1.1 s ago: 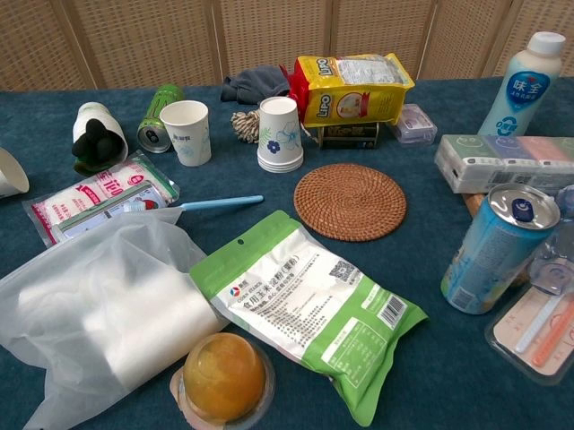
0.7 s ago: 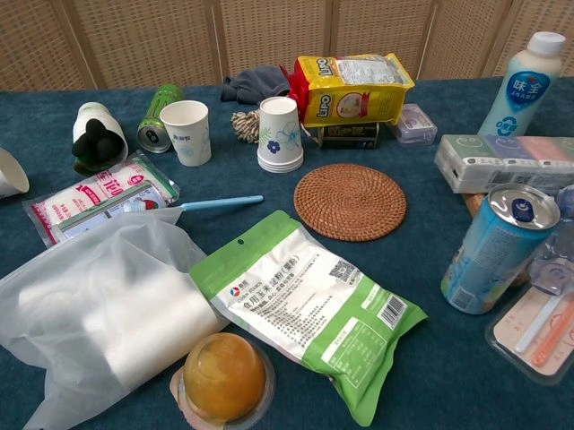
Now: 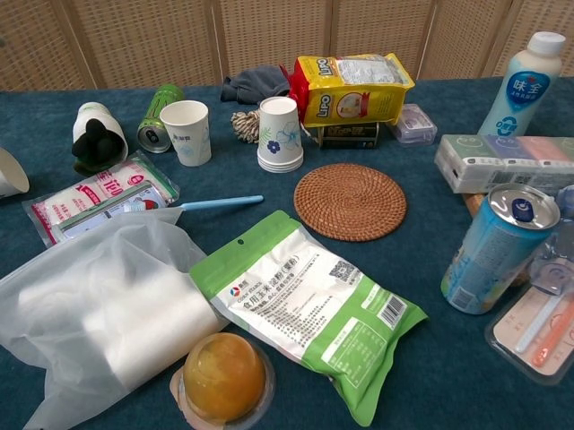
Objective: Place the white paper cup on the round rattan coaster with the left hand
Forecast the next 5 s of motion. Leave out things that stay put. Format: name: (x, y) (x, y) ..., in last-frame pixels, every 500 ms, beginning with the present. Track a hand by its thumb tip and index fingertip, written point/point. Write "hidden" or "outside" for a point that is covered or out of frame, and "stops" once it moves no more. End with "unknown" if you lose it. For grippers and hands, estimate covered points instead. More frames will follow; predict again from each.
white paper cup with blue print: (187, 133) (187, 133) (187, 133) (187, 133) (184, 134) (201, 131) (250, 132) (317, 153) (341, 162) (351, 167) (352, 168)
five-fingered robot hand: outside (119, 117)/(152, 43) (168, 137)/(204, 75) (183, 147)/(220, 87) (186, 143)/(210, 104) (202, 138)/(226, 99) (250, 135)/(280, 97) (319, 156)/(346, 117) (342, 168)/(370, 131) (346, 177)/(381, 121) (314, 142)/(359, 75)

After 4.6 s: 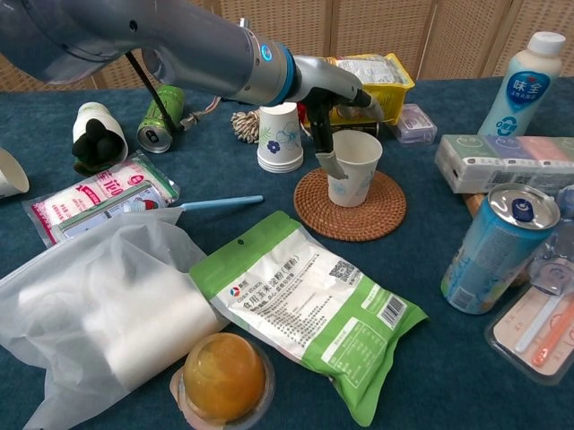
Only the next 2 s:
five-fingered robot hand: (345, 177)/(381, 119) (303, 130)/(351, 59) (166, 127)/(209, 42) (5, 136)/(39, 36) outside

